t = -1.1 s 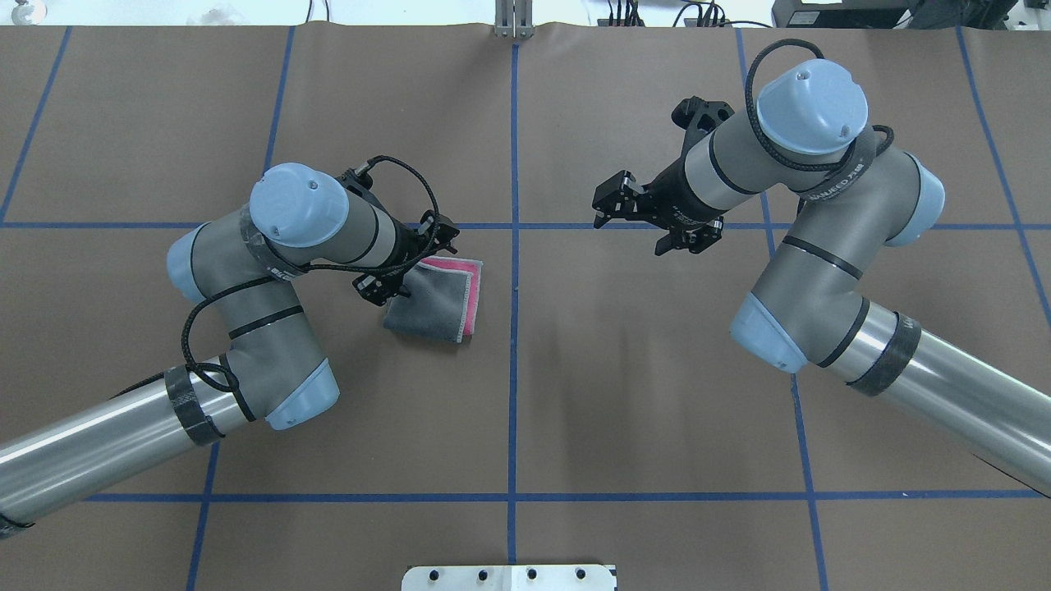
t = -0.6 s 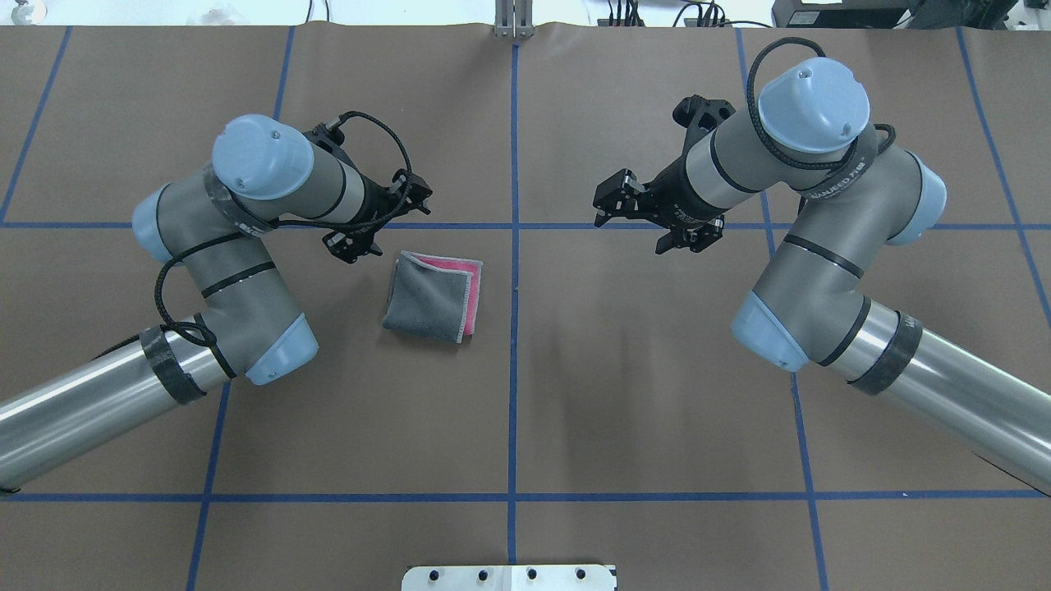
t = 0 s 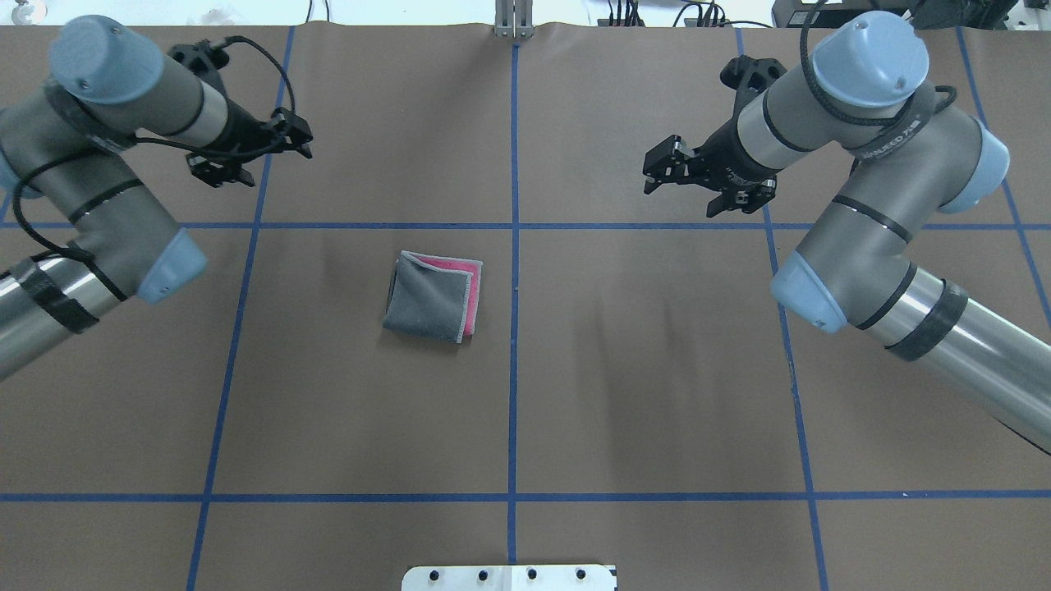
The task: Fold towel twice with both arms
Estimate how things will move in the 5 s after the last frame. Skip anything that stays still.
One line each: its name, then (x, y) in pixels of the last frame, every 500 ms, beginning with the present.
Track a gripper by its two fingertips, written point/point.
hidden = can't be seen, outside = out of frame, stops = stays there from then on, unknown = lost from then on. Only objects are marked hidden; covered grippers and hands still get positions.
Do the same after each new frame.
robot's left gripper: (251, 181)/(303, 156) (53, 131)/(116, 124) outside outside outside outside outside outside outside stops
robot's right gripper: (652, 189)/(709, 210) (776, 169)/(838, 172) (942, 145)/(1012, 133) outside outside outside outside outside outside outside outside

